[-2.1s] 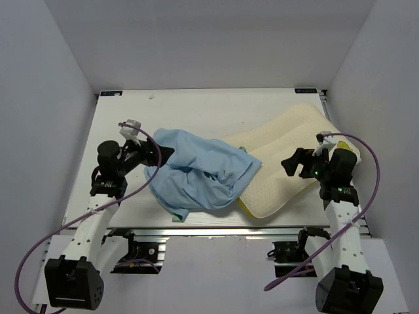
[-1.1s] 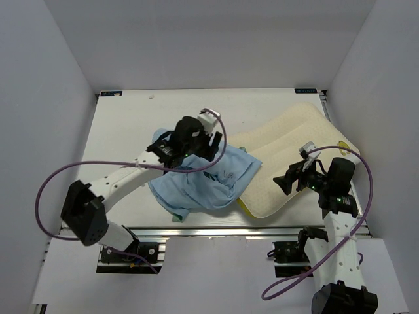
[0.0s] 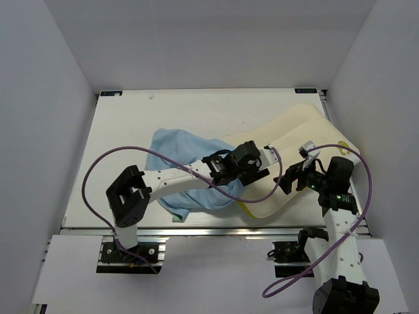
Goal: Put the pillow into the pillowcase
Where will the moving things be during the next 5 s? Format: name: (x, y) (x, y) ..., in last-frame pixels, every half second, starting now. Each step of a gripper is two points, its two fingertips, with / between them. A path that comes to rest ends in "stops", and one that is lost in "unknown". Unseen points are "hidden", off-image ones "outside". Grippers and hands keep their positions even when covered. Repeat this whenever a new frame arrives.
cream pillow with yellow edge: (287, 159) (287, 159) (287, 159) (287, 159) (287, 159) (287, 158) (290, 156) (289, 159) (277, 169) (285, 166) (300, 162)
light blue pillowcase: (198, 171) (196, 171) (192, 169) (185, 167) (185, 167) (184, 166) (184, 165) (186, 163) (190, 163) (190, 162) (191, 159)
robot's left gripper: (243, 155)/(252, 172) (241, 151)/(241, 152) (218, 122)/(218, 122) (196, 95)/(196, 95) (184, 119)/(184, 119) (181, 116)/(181, 116) (182, 111)/(182, 111) (199, 102)/(199, 102) (221, 106)/(221, 106) (221, 108)/(221, 108) (216, 102)/(216, 102)
robot's right gripper: (274, 178)/(289, 167) (274, 178)/(289, 167) (273, 178)/(288, 167) (264, 172)/(278, 159) (234, 156)/(246, 142) (224, 162)/(236, 150) (239, 149)/(239, 149) (257, 138)/(257, 138) (237, 149)/(237, 149) (241, 149)/(241, 149) (257, 137)/(257, 137)

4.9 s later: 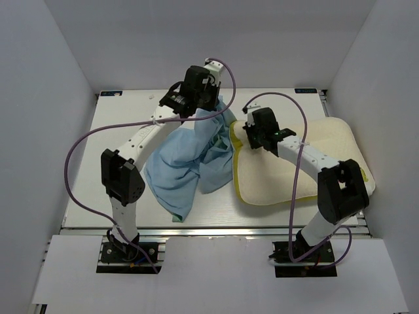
cream pillow with yellow edge: (301, 162) (300, 160) (282, 164) (286, 165) (302, 164) (299, 169) stops
light blue pillowcase: (191, 158) (191, 160) (191, 159) (191, 158) (191, 158) (191, 158) (191, 158) (191, 158) (191, 158) (191, 156) (185, 152)
robot's left gripper: (217, 102)/(217, 102) (215, 111)/(216, 112) (210, 105)/(215, 108) (200, 92)/(207, 94) (190, 135)/(205, 141) (179, 158)/(194, 162) (167, 173)/(185, 171) (166, 212)/(182, 202) (178, 215)/(189, 207) (177, 210)/(180, 208) (133, 164)/(133, 163)
robot's right gripper: (253, 140)/(253, 140) (258, 131)/(258, 131) (237, 138)/(237, 138) (242, 137)/(242, 137) (260, 136)/(260, 136) (246, 154)/(260, 141) (223, 163)/(232, 144) (210, 175)/(220, 158) (207, 171)/(217, 158) (208, 170)/(216, 160) (215, 168)/(216, 166)

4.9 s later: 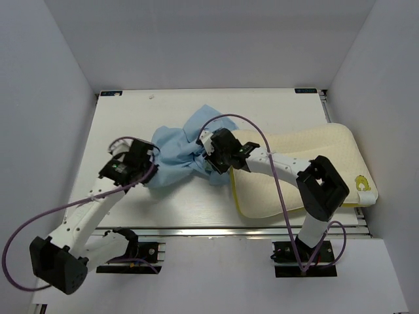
light blue pillowcase: (191, 150) (170, 155) (168, 162) (165, 169) (163, 173) (162, 176) stops
robot's left gripper: (154, 172)/(155, 171) (95, 162)/(95, 161) (78, 155)/(78, 155) (75, 157)/(75, 157) (77, 158)/(83, 147) (110, 151)/(120, 136) (183, 135)/(200, 133) (191, 140)/(207, 142) (201, 136)/(211, 138) (206, 141)/(207, 142) (204, 134)/(204, 134)
robot's right gripper: (214, 168)/(216, 165) (215, 161)/(216, 160) (224, 155)/(224, 155) (227, 201)/(227, 201) (231, 226)/(228, 207) (226, 179)/(231, 159) (230, 165)/(239, 150) (239, 160)/(249, 147) (241, 160)/(252, 148) stops

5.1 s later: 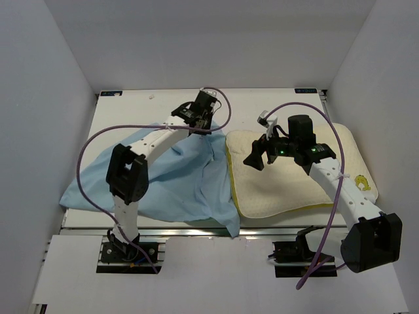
cream pillow with yellow edge: (300, 170) (300, 170) (299, 169) (289, 165) (278, 170) (273, 172) (268, 171) (264, 170) (263, 166) stops
light blue pillowcase: (160, 177) (160, 177) (160, 176) (160, 175) (159, 175) (158, 175) (158, 176) (158, 177) (155, 173) stops
robot's left gripper: (203, 131)/(203, 131) (202, 137)/(202, 137) (203, 130)/(203, 130) (203, 118)/(203, 118) (204, 118)/(204, 118) (202, 116)/(202, 116) (208, 126)/(208, 126) (209, 124)/(209, 124) (202, 123)/(202, 123) (194, 134)/(207, 133) (177, 154)/(185, 154)
robot's right gripper: (243, 161)/(254, 148) (247, 152)/(261, 142) (244, 160)/(250, 157) (249, 148)/(249, 148) (229, 162)/(229, 162) (234, 159)/(234, 159) (222, 157)/(222, 157) (218, 155)/(218, 155) (219, 149)/(219, 149) (217, 152)/(225, 141) (220, 182)/(225, 161)

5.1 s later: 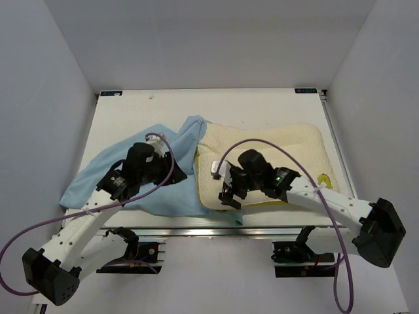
cream pillow with yellow edge: (265, 166) (265, 166) (266, 162) (267, 160) (269, 160) stops
robot's left gripper: (178, 176)/(186, 175) (177, 187)/(185, 185) (190, 194)/(199, 191) (200, 197)/(209, 195) (209, 201)/(216, 200) (211, 203)/(211, 203) (205, 199)/(205, 198) (201, 209)/(211, 208) (206, 200)/(216, 198) (213, 197)/(218, 196) (208, 202)/(208, 202)
robot's right gripper: (221, 202)/(224, 181) (216, 197)/(221, 184) (225, 178)/(226, 177) (231, 175)/(231, 175) (234, 174)/(234, 174) (235, 173)/(235, 173) stops

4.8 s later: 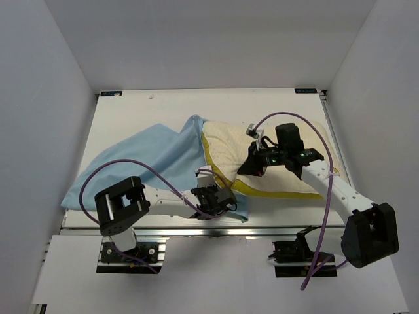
robot's left gripper: (212, 197)/(214, 197) (205, 201)/(205, 201) (202, 195)/(215, 193) (208, 193)/(217, 191) (211, 194)/(219, 193) (213, 194)/(214, 194) (208, 201)/(208, 201) (206, 202)/(206, 202) (206, 202)/(207, 202) (204, 202)/(204, 202) (187, 195)/(187, 195)
robot's right gripper: (237, 171)/(237, 171) (237, 173)/(237, 173) (237, 172)/(237, 172) (237, 169)/(237, 169) (239, 169)/(239, 169) (241, 168)/(241, 168) (240, 170)/(240, 170) (239, 175)/(239, 175) (239, 177)/(239, 177) (239, 177)/(239, 177) (241, 181)/(241, 181)

